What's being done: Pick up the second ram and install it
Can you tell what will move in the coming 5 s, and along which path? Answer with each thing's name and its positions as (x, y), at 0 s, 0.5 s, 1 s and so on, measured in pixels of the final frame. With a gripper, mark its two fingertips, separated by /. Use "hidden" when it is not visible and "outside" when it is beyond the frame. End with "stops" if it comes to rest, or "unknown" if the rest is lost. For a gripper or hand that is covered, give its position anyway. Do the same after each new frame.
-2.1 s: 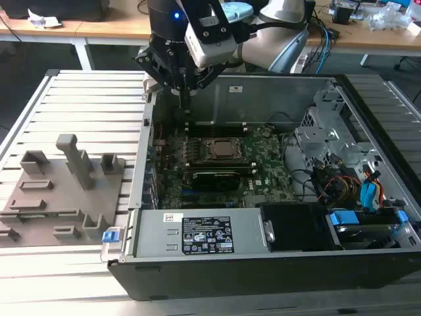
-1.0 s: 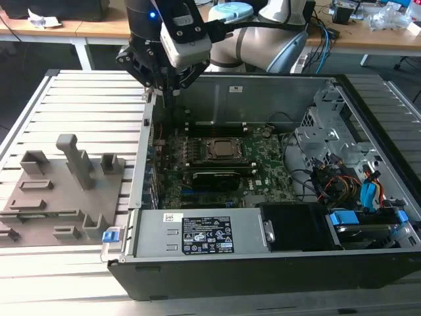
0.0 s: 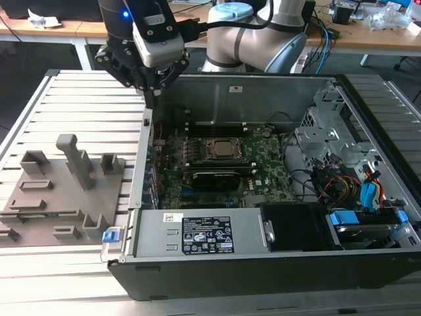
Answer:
gripper: (150, 107)/(150, 107) (141, 107)/(141, 107) (134, 107)/(134, 107) (124, 107)/(124, 107) (115, 107)/(115, 107) (105, 107)/(105, 107) (98, 108)/(98, 108) (87, 108)/(87, 108) (77, 108)/(76, 108) (66, 108)/(66, 108) (58, 109)/(58, 109)

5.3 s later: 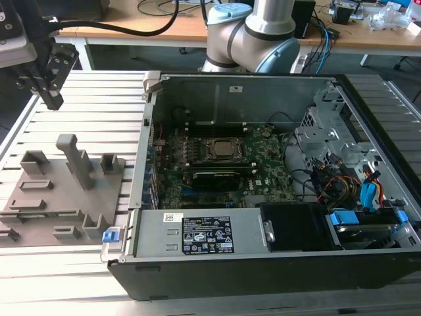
gripper: (55, 109)/(55, 109) (49, 109)/(49, 109) (44, 109)/(43, 109) (40, 109)/(40, 109) (35, 110)/(35, 109) (30, 110)/(30, 110) (21, 110)/(21, 110) (15, 110)/(14, 110) (11, 111)/(11, 111) (11, 111)/(11, 111) (7, 114)/(6, 114)

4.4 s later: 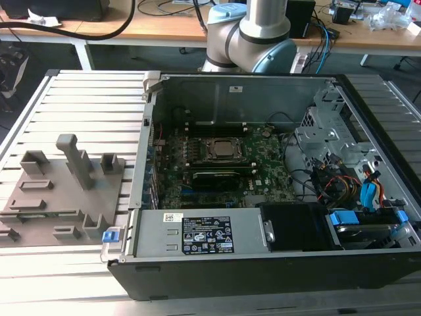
gripper: (11, 111)/(11, 111) (8, 114)/(7, 114) (4, 116)/(4, 116) outside outside outside stops

